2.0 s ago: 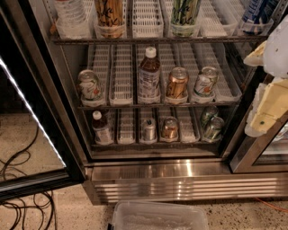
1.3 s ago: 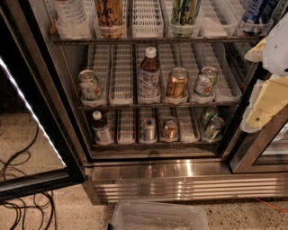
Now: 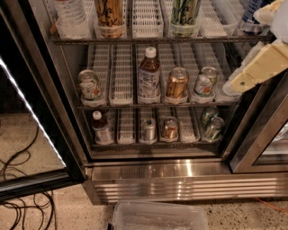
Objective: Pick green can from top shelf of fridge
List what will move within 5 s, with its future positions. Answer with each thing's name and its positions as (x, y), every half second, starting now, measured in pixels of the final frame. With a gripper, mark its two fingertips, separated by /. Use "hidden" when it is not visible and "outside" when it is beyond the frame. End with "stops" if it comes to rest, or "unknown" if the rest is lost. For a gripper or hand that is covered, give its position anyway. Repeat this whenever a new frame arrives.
robot gripper with yellow fingers: (225, 91)/(255, 16) (206, 68)/(248, 2) (191, 51)/(236, 0) (179, 44)/(226, 0) (164, 43)/(215, 0) (152, 42)/(207, 0) (148, 40)/(205, 0) (145, 44)/(209, 2) (143, 42)/(210, 2) (141, 37)/(209, 1) (139, 32)/(207, 0)

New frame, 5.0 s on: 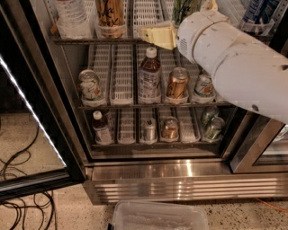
robot gripper with yellow fingers: (139, 32)/(207, 0) (143, 30)/(211, 0) (148, 29)/(215, 0) (150, 25)/(216, 0) (149, 20)/(212, 0) (147, 14)/(209, 0) (154, 9)/(206, 0) (156, 8)/(203, 0) (164, 5)/(197, 0) stops

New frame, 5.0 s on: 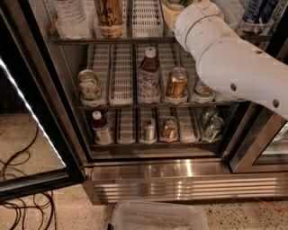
green LaCroix can: (182, 10) (178, 2) (169, 0) (153, 4) (137, 7) (125, 13) (117, 22) (104, 38) (76, 66) (81, 69) (93, 79)
robot gripper with yellow fingers: (164, 4)/(197, 0) (159, 0)/(193, 0) (149, 0)/(184, 0) (133, 2)/(168, 0) (117, 3)/(152, 0) (103, 8)/(139, 1) (96, 20)/(133, 4) (80, 36)/(119, 21) (50, 65)/(91, 48) (55, 67)/(97, 50) (66, 75)/(109, 60)

